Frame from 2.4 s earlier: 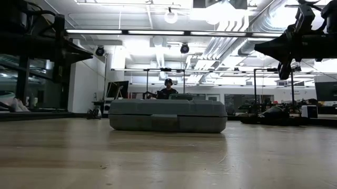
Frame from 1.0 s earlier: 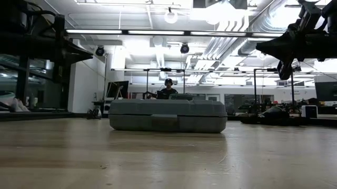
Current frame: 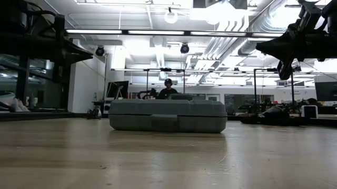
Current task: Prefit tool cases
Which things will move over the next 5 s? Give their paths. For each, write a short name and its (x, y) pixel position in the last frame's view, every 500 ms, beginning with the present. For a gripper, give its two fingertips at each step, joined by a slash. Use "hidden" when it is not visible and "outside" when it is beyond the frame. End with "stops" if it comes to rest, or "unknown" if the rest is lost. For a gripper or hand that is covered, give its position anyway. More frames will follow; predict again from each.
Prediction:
gray plastic tool case: (168, 116) (168, 116) (168, 116) (168, 116) (168, 116) (168, 116) (168, 116) (168, 116) (160, 116) (145, 115) (131, 114)
robot's left gripper: (94, 56)/(94, 55) (94, 56)/(94, 55) (94, 56)/(94, 55) (94, 56)/(94, 55) (93, 57)/(94, 56) (94, 61)/(94, 60) (98, 65)/(98, 65) (129, 74)/(129, 74) (169, 107)/(169, 107) (136, 108)/(136, 108) (127, 93)/(127, 93)
robot's right gripper: (257, 48)/(257, 48) (257, 48)/(257, 48) (257, 48)/(257, 48) (257, 47)/(257, 47) (257, 47)/(257, 47) (257, 49)/(257, 49) (254, 60)/(254, 60) (248, 72)/(248, 72) (250, 88)/(250, 88) (255, 90)/(255, 90) (255, 89)/(255, 89)

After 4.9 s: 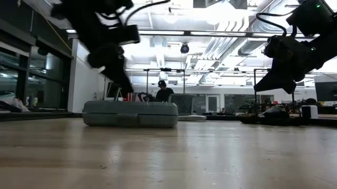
robot's left gripper: (132, 91)/(132, 91) (115, 96)/(113, 99) (125, 112)/(123, 126) (128, 108)/(129, 121) (132, 112)/(130, 126) (128, 119)/(122, 132) (122, 117)/(118, 129) (117, 124)/(117, 125) (124, 113)/(124, 113) (134, 86)/(134, 86) (110, 85)/(110, 85)

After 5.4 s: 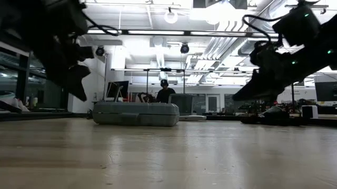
gray plastic tool case: (136, 114) (143, 114) (150, 115) (157, 115) (164, 115) (171, 115) (174, 115) (174, 114) (173, 109) (172, 101) (163, 107)
robot's left gripper: (87, 100)/(87, 100) (95, 111)/(95, 111) (110, 122)/(110, 122) (116, 125)/(116, 125) (113, 121)/(113, 121) (114, 116)/(114, 116) (118, 113)/(118, 113) (118, 111)/(118, 111) (120, 102)/(120, 102) (127, 85)/(127, 85) (141, 79)/(141, 79)
robot's right gripper: (233, 99)/(233, 99) (196, 111)/(196, 111) (189, 125)/(189, 125) (209, 128)/(209, 128) (238, 121)/(238, 121) (232, 115)/(232, 115) (232, 116)/(232, 116) (231, 115)/(231, 115) (229, 104)/(229, 104) (226, 94)/(226, 94) (214, 87)/(214, 87)

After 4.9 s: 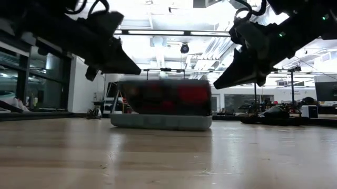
gray plastic tool case: (163, 105) (161, 115) (161, 115) (163, 115) (166, 115) (171, 108) (175, 105) (179, 104) (183, 102) (183, 110) (182, 119)
robot's left gripper: (141, 72)/(141, 72) (147, 82)/(147, 82) (108, 114)/(108, 114) (117, 114)/(117, 114) (119, 113)/(119, 113) (125, 103)/(125, 103) (130, 91)/(130, 91) (141, 80)/(141, 80) (152, 76)/(152, 76) (152, 61)/(152, 61) (152, 57)/(152, 57)
robot's right gripper: (216, 86)/(216, 86) (216, 91)/(216, 91) (218, 111)/(218, 111) (216, 117)/(216, 117) (219, 117)/(219, 117) (220, 100)/(220, 100) (217, 94)/(217, 94) (209, 85)/(209, 85) (199, 84)/(199, 84) (188, 74)/(188, 74) (184, 69)/(184, 69)

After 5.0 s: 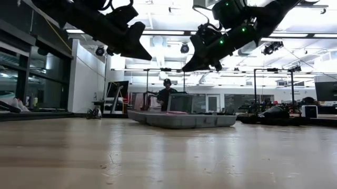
robot's left gripper: (152, 57)/(152, 57) (152, 57)/(152, 57) (153, 104)/(153, 104) (151, 109)/(151, 109) (155, 105)/(155, 105) (163, 73)/(163, 73) (164, 72)/(164, 72) (167, 65)/(167, 65) (167, 65)/(167, 65) (167, 74)/(167, 74) (160, 87)/(161, 87)
robot's right gripper: (184, 69)/(184, 69) (185, 72)/(185, 72) (213, 110)/(213, 110) (222, 121)/(222, 121) (220, 107)/(220, 107) (204, 55)/(204, 55) (227, 8)/(227, 8) (231, 2)/(231, 2) (231, 2)/(231, 2) (232, 13)/(232, 13) (219, 71)/(219, 71)

